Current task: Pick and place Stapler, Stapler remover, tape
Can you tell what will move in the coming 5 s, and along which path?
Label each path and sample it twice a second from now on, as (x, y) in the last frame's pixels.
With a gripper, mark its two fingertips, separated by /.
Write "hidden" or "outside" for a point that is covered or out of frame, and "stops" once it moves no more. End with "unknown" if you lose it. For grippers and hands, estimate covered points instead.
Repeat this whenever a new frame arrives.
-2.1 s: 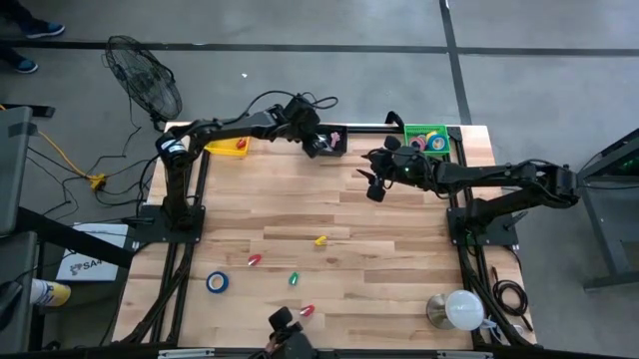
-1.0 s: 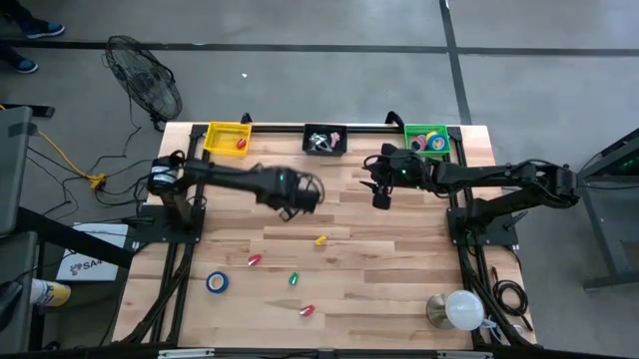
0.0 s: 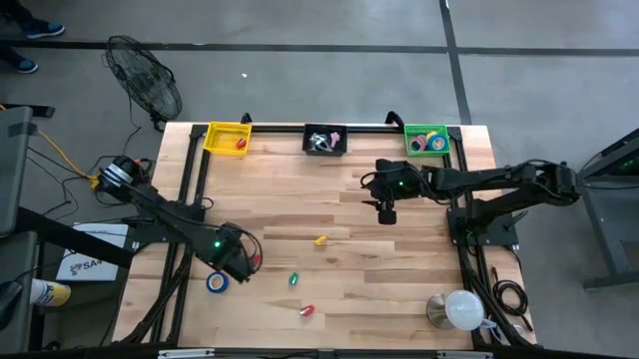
blue tape roll: (217, 282) (217, 282) hidden hidden hidden (257, 250) (277, 222) (309, 211) (320, 209) (326, 209) (329, 210)
robot's left gripper: (221, 252)/(230, 257) (217, 271)/(223, 278) (209, 275)/(216, 282) (207, 272)/(214, 277) (215, 276)/(217, 278) (244, 251)/(245, 252) (273, 213)/(274, 214) (306, 200)/(307, 201) (321, 197)/(322, 199) stops
robot's right gripper: (361, 201)/(361, 189) (361, 204)/(360, 192) (361, 207)/(360, 194) (362, 209)/(361, 197) (362, 210)/(361, 198) (358, 213)/(357, 201) (340, 227)/(336, 214) (334, 229)/(330, 216) (332, 227)/(329, 213) (333, 229)/(329, 214) (332, 223)/(330, 218)

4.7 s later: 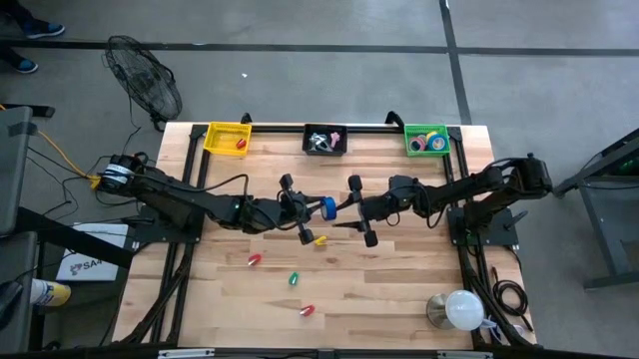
blue tape roll: (329, 208) (329, 210) (329, 205) (357, 166) (394, 135) (409, 127) (418, 125) (417, 127) hidden hidden hidden
robot's left gripper: (325, 196)/(326, 198) (326, 198)/(327, 201) (322, 192)/(327, 205) (309, 178)/(317, 191) (300, 174)/(310, 186) stops
robot's right gripper: (333, 227)/(329, 215) (331, 222)/(331, 220) (330, 214)/(329, 212) (345, 178)/(345, 177) (388, 140)/(389, 139) (393, 128)/(395, 128) (409, 125)/(411, 125) (414, 125)/(416, 126) (408, 126)/(414, 127) (407, 125)/(417, 128) (399, 130)/(409, 131)

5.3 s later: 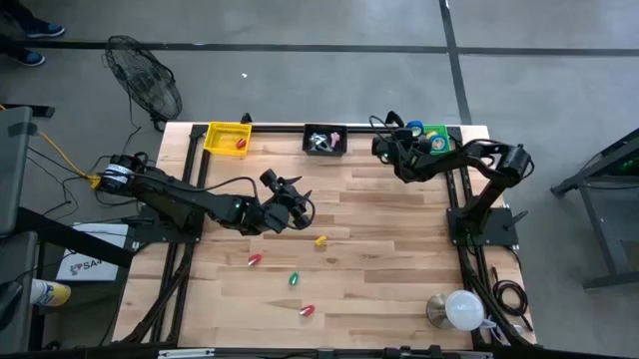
robot's left gripper: (301, 176)/(310, 188) (302, 177)/(311, 189) (301, 179)/(310, 192) (302, 179)/(310, 192) (301, 179)/(309, 192) (280, 177)/(290, 188) (265, 180)/(275, 190) (268, 188)/(276, 199) stops
robot's right gripper: (394, 133)/(404, 134) (373, 147)/(381, 140) (345, 204)/(344, 192) (338, 228)/(335, 216) (327, 242)/(323, 231) (323, 246)/(319, 235) (324, 245)/(319, 234) (324, 245)/(320, 234) (324, 245)/(321, 236) (324, 242)/(321, 236) (323, 239)/(321, 235)

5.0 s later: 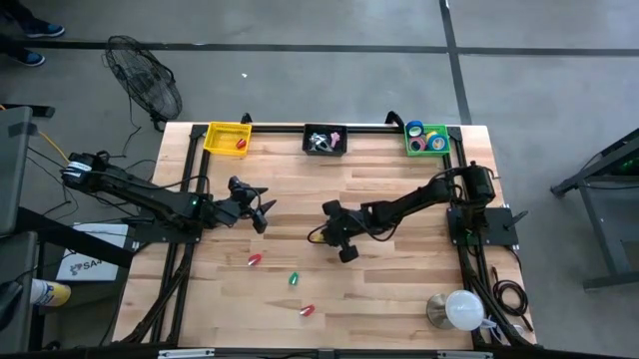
small yellow staple remover: (319, 238) (310, 216) (301, 212) (295, 214) (293, 216) (292, 216) (292, 215) (292, 214) (291, 214) (291, 213) (289, 206)
robot's left gripper: (268, 189)/(276, 200) (276, 188)/(282, 200) (286, 200)/(290, 214) (289, 207)/(292, 221) (290, 208)/(292, 222) (290, 207)/(292, 222) (291, 211)/(292, 219) (292, 212)/(292, 217) (292, 212)/(292, 217) (291, 212)/(292, 217) (290, 206)/(291, 211)
robot's right gripper: (323, 239)/(321, 235) (314, 218)/(314, 214) (303, 212)/(303, 208) (299, 215)/(298, 211) (296, 216)/(296, 212) (294, 218)/(294, 214) (294, 216)/(294, 212) (295, 215)/(294, 210) (295, 215)/(294, 210) (295, 215)/(294, 210) (301, 212)/(301, 201)

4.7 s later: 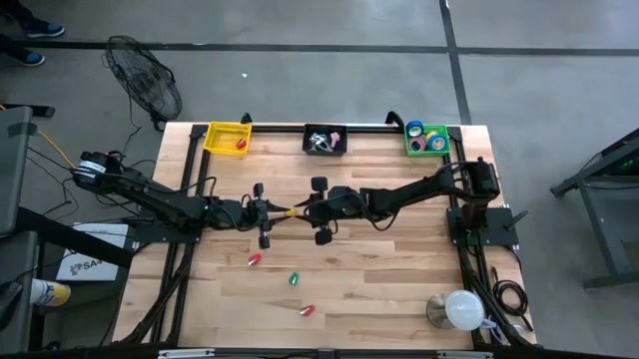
small yellow staple remover: (292, 212) (283, 196) (257, 160) (227, 137) (220, 133) hidden hidden hidden hidden (220, 144) (220, 144)
robot's left gripper: (291, 211)/(292, 216) (285, 194)/(286, 198) (259, 155)/(263, 157) (236, 143)/(240, 143) (230, 135)/(234, 134) (230, 133)/(234, 132) (234, 137)/(239, 136) (233, 137)/(244, 136) (244, 144)/(255, 145) (250, 167)/(261, 171) (254, 178)/(264, 183)
robot's right gripper: (295, 214)/(295, 206) (307, 206)/(308, 195) (316, 192)/(317, 181) (318, 187)/(320, 176) (318, 187)/(319, 177) (318, 188)/(319, 177) (318, 188)/(319, 178) (321, 190)/(322, 179) (323, 206)/(322, 195) (336, 211)/(335, 200) (366, 210)/(366, 199)

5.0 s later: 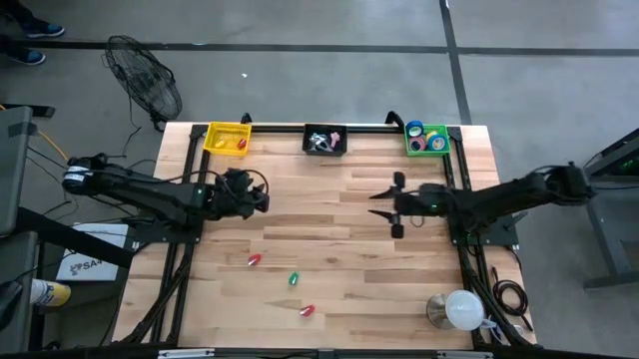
robot's left gripper: (254, 178)/(264, 183) (256, 182)/(266, 186) (257, 185)/(267, 190) (255, 188)/(264, 193) (255, 189)/(264, 194) (255, 191)/(265, 196) (255, 191)/(265, 196) (257, 191)/(267, 196) (259, 193)/(268, 198) (262, 215)/(269, 222) (257, 219)/(264, 226)
robot's right gripper: (366, 210)/(366, 199) (381, 209)/(382, 199) (383, 216)/(384, 206) (387, 219)/(387, 208) (392, 219)/(392, 208) (394, 217)/(394, 207) (396, 216)/(395, 206) (401, 211)/(401, 200) stops

